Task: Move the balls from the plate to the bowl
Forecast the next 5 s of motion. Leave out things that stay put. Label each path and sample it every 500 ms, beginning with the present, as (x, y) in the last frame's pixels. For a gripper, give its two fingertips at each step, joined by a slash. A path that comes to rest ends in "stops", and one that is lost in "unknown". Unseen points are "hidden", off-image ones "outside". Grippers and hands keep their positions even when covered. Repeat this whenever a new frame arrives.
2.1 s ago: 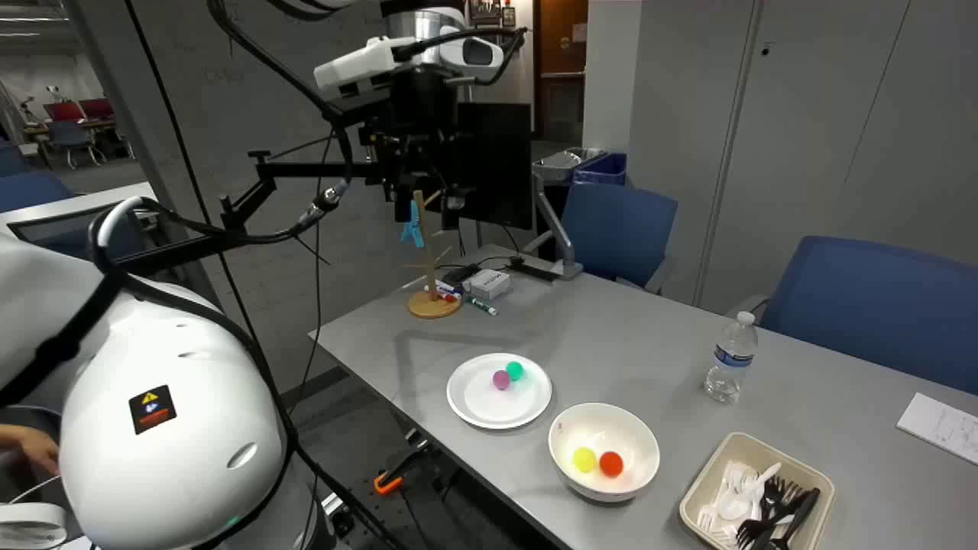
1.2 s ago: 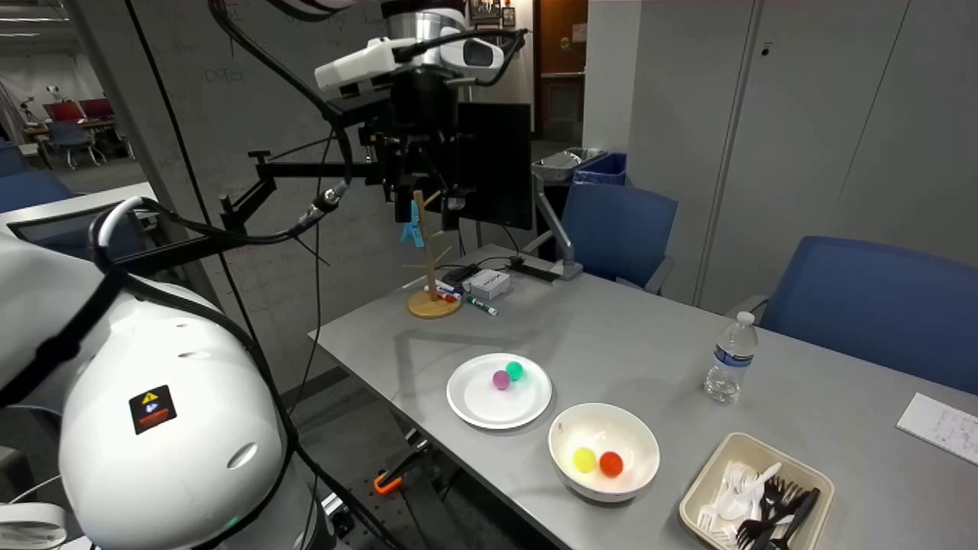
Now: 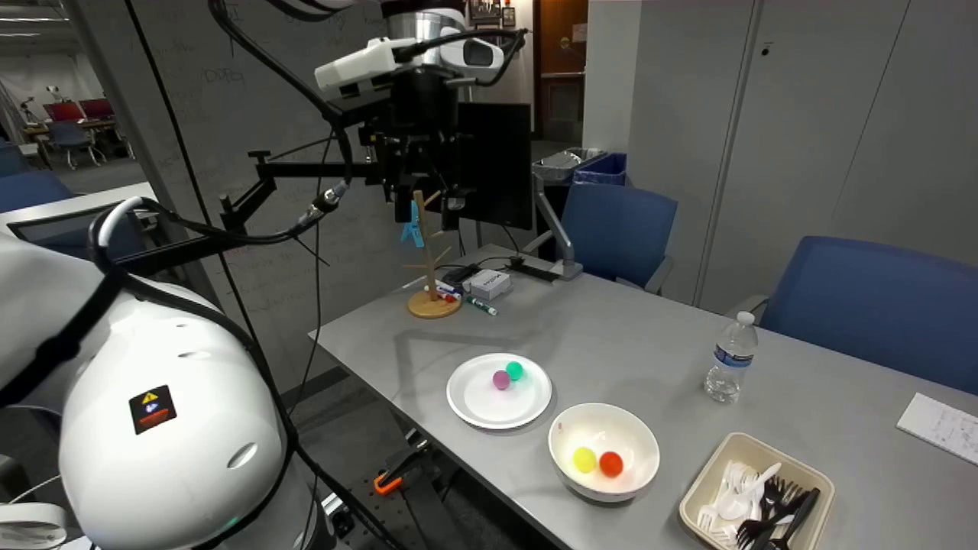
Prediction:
gripper: (452, 229)/(409, 222) (452, 229)/(409, 222) (462, 226)/(419, 220) (510, 226)/(469, 218) (525, 256)/(488, 243) (525, 256)/(488, 243) (532, 276)/(496, 261) (538, 290)/(503, 274) (539, 289)/(503, 273) (538, 297)/(503, 281) (534, 308)/(501, 292)

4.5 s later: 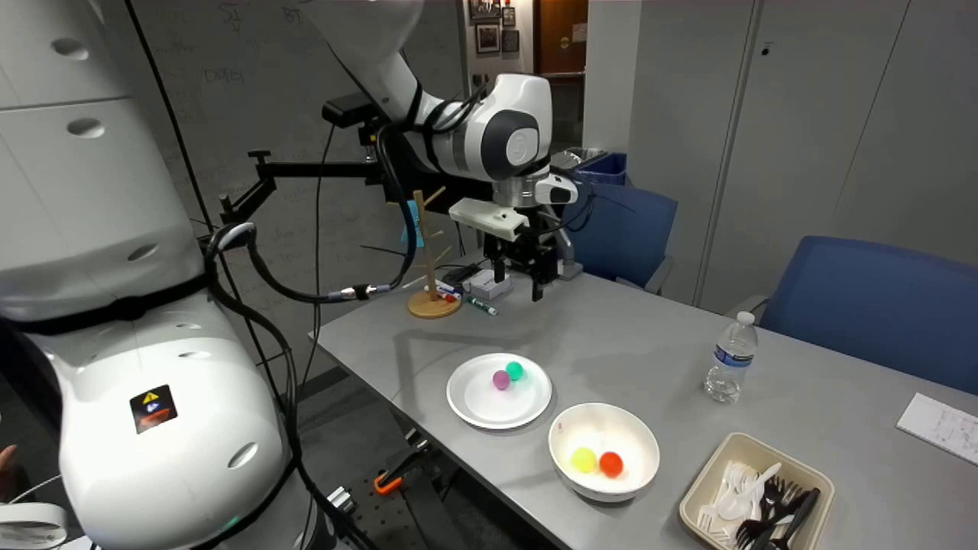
gripper: (537, 298)/(503, 282) (534, 309)/(501, 292) (529, 318)/(498, 301) (525, 332)/(497, 315) (525, 345)/(498, 328) (524, 347)/(497, 329) (532, 357)/(505, 340) (529, 367)/(502, 349) (528, 374)/(502, 357) (526, 383)/(503, 368) (520, 381)/(508, 373)

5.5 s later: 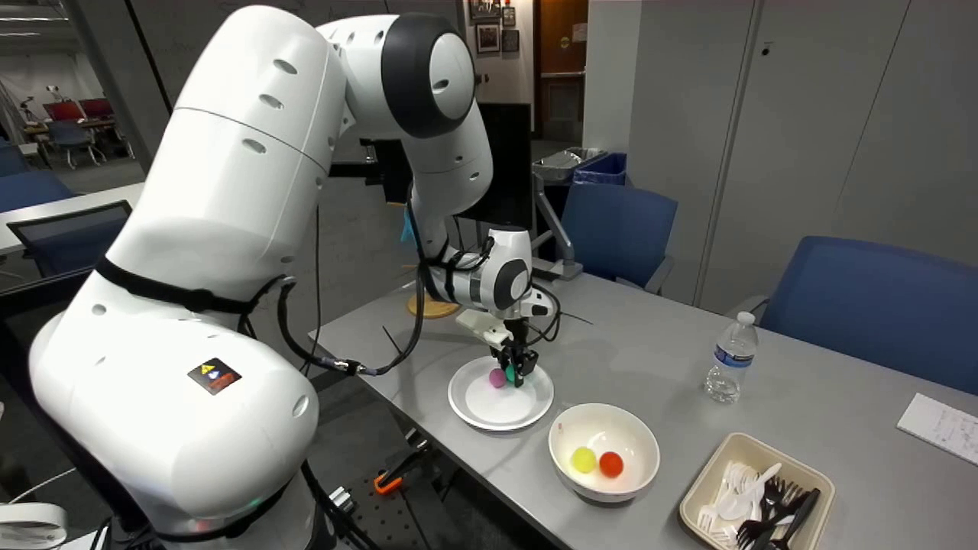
green ball: (513, 374) (520, 381) (527, 387) (535, 390) (538, 390) (558, 398) (589, 408) (602, 413) (604, 416) (606, 435) (610, 456)
purple ball: (498, 377) (510, 384) (521, 391) (518, 390) (514, 398) stops
red ball: (611, 463) (611, 463) (611, 463) (611, 463) (611, 463) (611, 463) (611, 463) (611, 463) (611, 463) (599, 466) (589, 470)
gripper: (519, 383)/(507, 375) (518, 391)/(506, 382) (536, 401)/(523, 391) (540, 402)/(528, 391) (544, 403)/(532, 392) (561, 409)/(549, 397) (599, 426)/(588, 411) (609, 428)/(599, 412) (610, 433)/(602, 417) (612, 437)/(596, 406) (612, 438)/(595, 403)

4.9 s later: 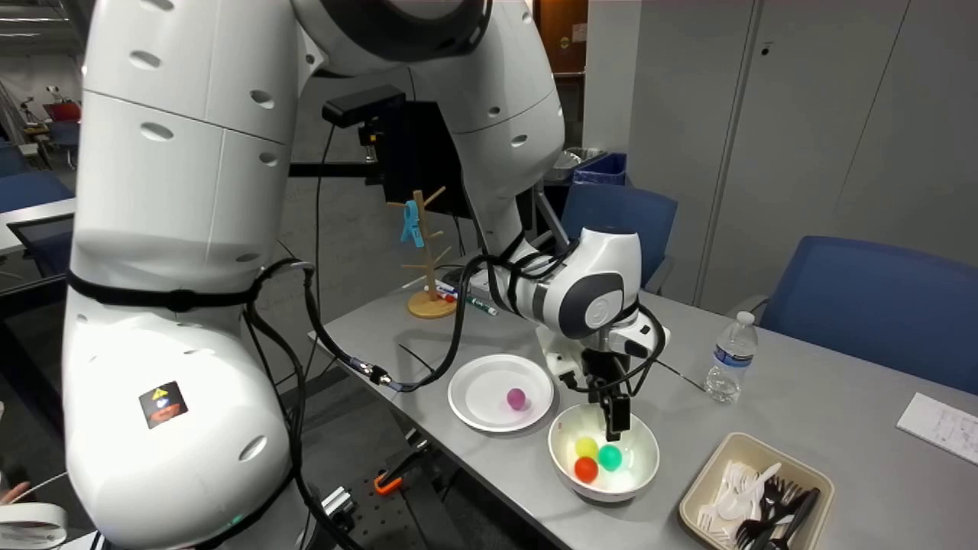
red ball: (585, 469) (599, 471) (603, 471) stops
gripper: (612, 438)/(595, 403) (603, 437)/(586, 402) (591, 432)/(574, 397) (587, 424)/(568, 391) (567, 400)/(545, 371) (538, 383)/(513, 357) (533, 393)/(505, 368) (535, 399)/(507, 375) (538, 405)/(510, 380) (536, 410)/(510, 386) (531, 406)/(519, 395)

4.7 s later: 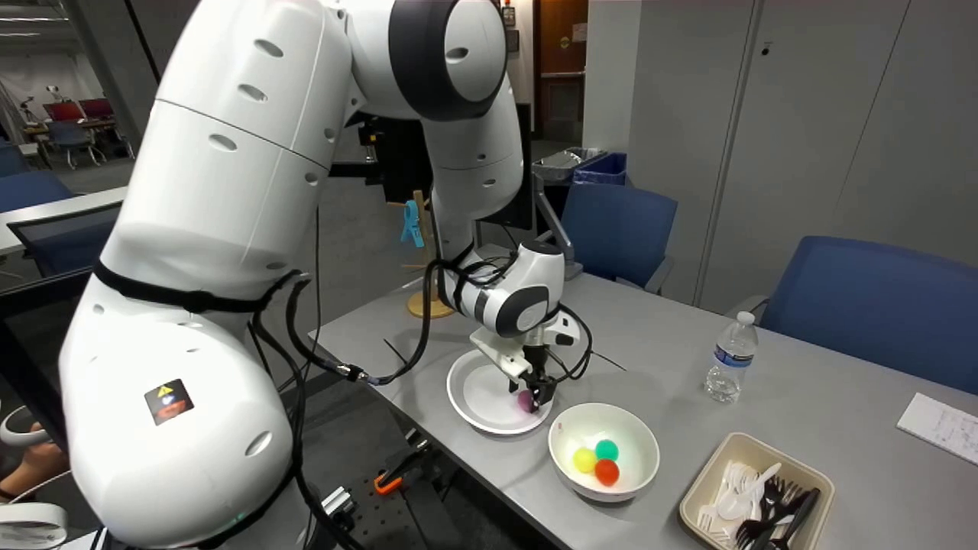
purple ball: (527, 400) (529, 397) (536, 385) (560, 377) (588, 391) (601, 412) (598, 441) (596, 458) (595, 464) stops
gripper: (533, 409)/(514, 390) (531, 406)/(520, 395) (539, 395)/(528, 384) (564, 386)/(552, 375) (598, 398)/(585, 385) (607, 424)/(595, 409) (604, 454)/(593, 437) (608, 468)/(586, 432) (609, 465)/(586, 428) (612, 439)/(587, 404) (603, 423)/(578, 390)

